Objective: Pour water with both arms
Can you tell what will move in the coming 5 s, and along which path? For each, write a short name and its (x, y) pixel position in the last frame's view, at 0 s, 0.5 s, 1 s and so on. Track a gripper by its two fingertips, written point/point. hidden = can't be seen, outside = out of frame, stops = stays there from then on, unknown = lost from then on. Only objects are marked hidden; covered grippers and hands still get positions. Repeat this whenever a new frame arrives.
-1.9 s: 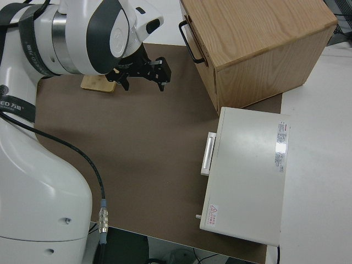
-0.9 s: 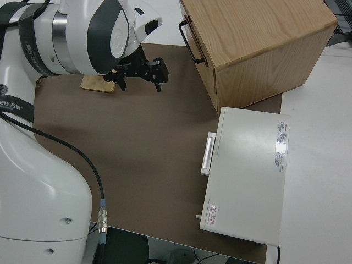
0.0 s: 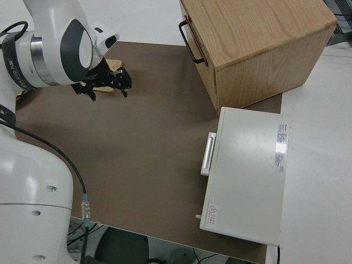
robot's right gripper: (125, 95)/(96, 99) (114, 90)/(88, 94) (114, 77)/(90, 82) (116, 64)/(94, 71) (116, 54)/(98, 61) (111, 50)/(101, 54) (107, 51)/(105, 51) (107, 50)/(106, 51) (109, 48)/(108, 49) (114, 45)/(113, 46) (126, 42)/(125, 43)

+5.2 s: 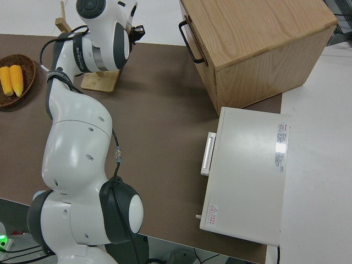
pink mug: hidden hidden hidden (86, 116) (59, 122) (37, 127) (38, 126) (38, 125) hidden hidden hidden
robot's right gripper: (134, 42)/(133, 43) (147, 61)/(146, 62) (139, 98)/(138, 98) (87, 125)/(85, 125) (49, 138)/(48, 137) (42, 133)/(41, 133) (46, 131)/(42, 128) (43, 122)/(26, 110) (49, 107)/(31, 93) (102, 94)/(78, 87) (153, 84)/(126, 82)

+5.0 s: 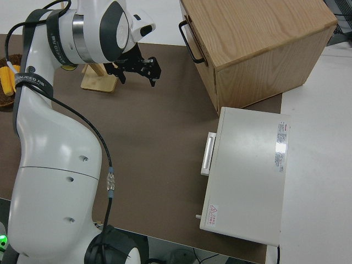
robot's left gripper: outside outside outside (10, 145)/outside (19, 148)/(7, 146) (20, 148)/(8, 146) (17, 148)/(4, 146) (18, 147)/(5, 145) (17, 147)/(3, 146) (17, 146)/(2, 146) (19, 141)/(5, 141)
robot's right gripper: (153, 84)/(126, 82) (172, 85)/(141, 84) (174, 88)/(142, 86) (168, 86)/(136, 85) stops

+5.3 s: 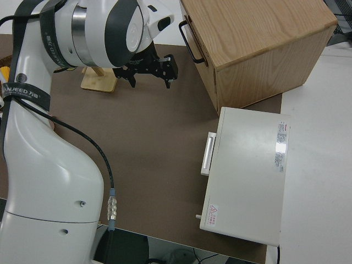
robot's left gripper: (18, 143)/(4, 143) (18, 142)/(4, 142) outside outside outside outside outside outside outside outside outside

